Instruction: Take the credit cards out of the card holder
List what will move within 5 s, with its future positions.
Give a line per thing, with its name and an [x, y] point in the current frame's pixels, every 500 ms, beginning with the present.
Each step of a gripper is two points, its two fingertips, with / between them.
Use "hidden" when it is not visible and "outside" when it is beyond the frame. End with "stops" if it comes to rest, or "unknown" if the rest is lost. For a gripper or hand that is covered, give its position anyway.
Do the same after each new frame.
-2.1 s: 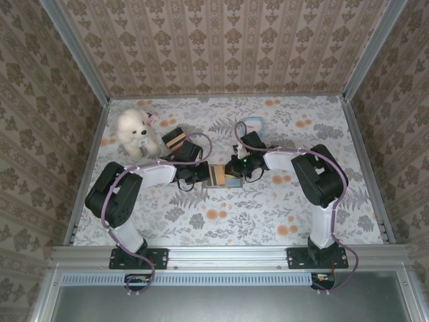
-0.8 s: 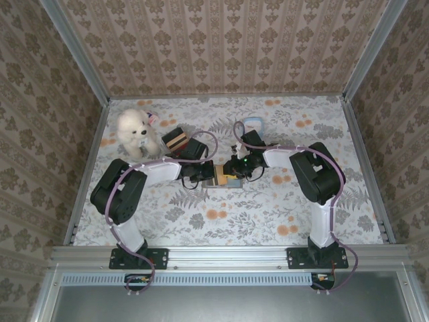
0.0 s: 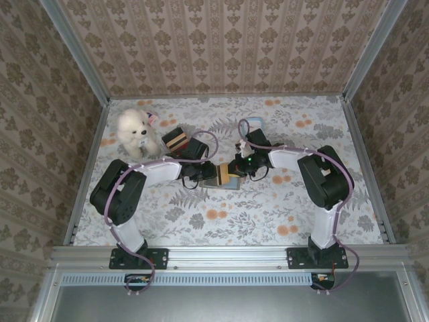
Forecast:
orange credit card: [223, 174] [228, 161] [225, 148] [221, 135] [214, 137] [204, 140] [180, 133] [180, 133] [180, 141] stops
robot's left gripper: [209, 175]/[213, 174] [203, 168]/[219, 165] [205, 148]/[221, 143] [216, 140]/[220, 138] [216, 140]/[216, 140] [201, 145]/[201, 145] [177, 140]/[177, 140] [175, 138]/[175, 138] [174, 139]/[174, 139] [174, 140]/[174, 140] [169, 137]/[174, 143]
robot's right gripper: [227, 173]/[228, 174] [234, 165]/[234, 165] [227, 141]/[228, 141] [226, 136]/[226, 136] [226, 136]/[226, 138] [234, 145]/[245, 151] [242, 148]/[257, 153] stops

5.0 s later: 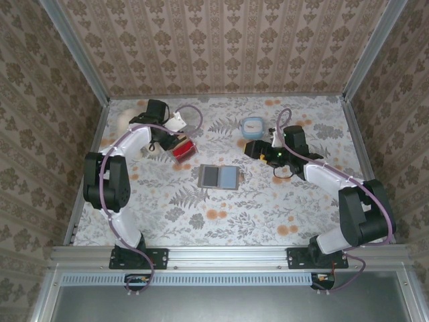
robot's left gripper: [169, 137]/[174, 143] [165, 127]/[182, 137] [156, 148]/[180, 151] [146, 161]/[169, 153] [158, 165]/[179, 157] [171, 170]/[187, 164] [186, 176]/[193, 172] [192, 178]/[198, 175] [197, 179]/[200, 177] [200, 178]/[203, 176] [198, 175]/[203, 172]
robot's right gripper: [244, 150]/[257, 156] [242, 153]/[255, 160] [214, 165]/[229, 166] [210, 179]/[229, 174] [215, 182]/[233, 177] [219, 181]/[234, 177] stops

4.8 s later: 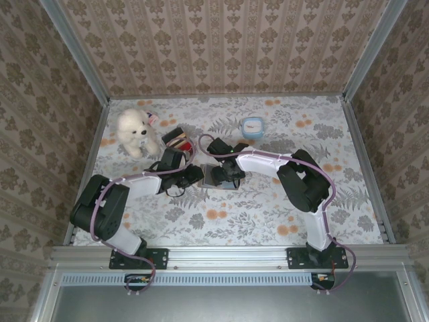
grey card holder: [219, 177] [219, 177] [219, 177] [215, 178] [207, 180] [202, 182] stops
robot's left gripper: [199, 177]/[203, 175] [201, 175]/[206, 172] [206, 177]/[208, 176] [206, 176]/[206, 176] [196, 177]/[196, 177] [197, 175]/[202, 176] [207, 178]/[220, 178] [188, 169]/[207, 165] [170, 178]/[189, 169] [173, 179]/[186, 171] [186, 175]/[193, 171]
robot's right gripper: [221, 182]/[236, 177] [220, 182]/[235, 177] [220, 181]/[235, 177] [221, 178]/[238, 174] [238, 162]/[256, 163] [243, 164]/[261, 167] [244, 162]/[261, 166] [228, 166]/[243, 169] [202, 182]/[214, 182] [204, 185]/[215, 186] [209, 187]/[217, 187]

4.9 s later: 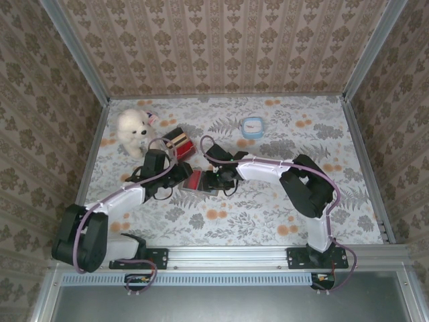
robot's left gripper: [183, 175]/[191, 170] [195, 176]/[200, 173] [201, 177]/[204, 175] [198, 179]/[202, 177] [203, 178]/[206, 176] [204, 177]/[204, 177] [200, 177]/[200, 177] [200, 177]/[200, 177] [200, 177]/[200, 177] [201, 176]/[205, 174] [197, 178]/[202, 175]
robot's right gripper: [207, 187]/[216, 187] [213, 185]/[219, 185] [214, 185]/[220, 185] [214, 185]/[220, 185] [214, 185]/[220, 185] [214, 184]/[220, 184] [221, 181]/[227, 181] [218, 180]/[222, 180] [214, 179]/[218, 179] stops

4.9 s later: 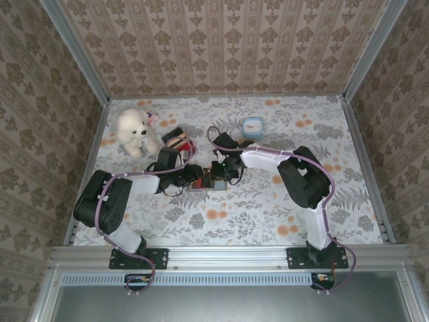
black credit card: [206, 178] [205, 177] [204, 177] [196, 171] [184, 156] [178, 136] [175, 133] stops
robot's left gripper: [198, 177]/[203, 174] [200, 177]/[204, 175] [202, 177]/[203, 177] [194, 172]/[194, 172] [179, 156]/[179, 156] [172, 137]/[172, 137] [169, 125]/[169, 125] [172, 132]/[172, 132] [171, 131]/[173, 132] [164, 124]/[174, 132] [163, 124]/[175, 128]
robot's right gripper: [213, 180]/[217, 180] [212, 180]/[216, 180] [212, 180]/[215, 180] [213, 179]/[217, 179] [216, 156]/[229, 158] [232, 166]/[251, 168] stops

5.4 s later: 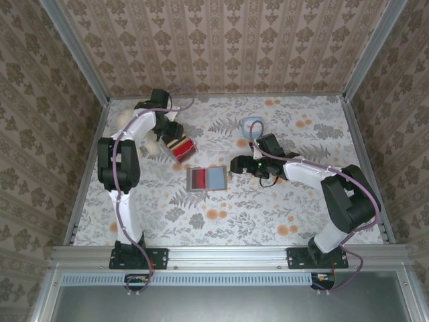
robot's left gripper: [167, 133]/[178, 136] [169, 131]/[176, 133] [165, 131]/[175, 135] [165, 132]/[174, 135] [166, 135]/[173, 137] [167, 134]/[172, 136] [165, 132]/[174, 138] [160, 120]/[178, 126] [176, 152]/[189, 151] [185, 176]/[190, 174] [192, 177]/[193, 177]
robot's right gripper: [232, 168]/[250, 172] [232, 168]/[250, 171] [232, 168]/[250, 171] [232, 168]/[250, 171] [232, 168]/[250, 172] [232, 168]/[250, 172] [232, 168]/[250, 172] [232, 167]/[250, 171] [208, 171]/[222, 172] [203, 177]/[210, 178] [206, 177]/[210, 178]

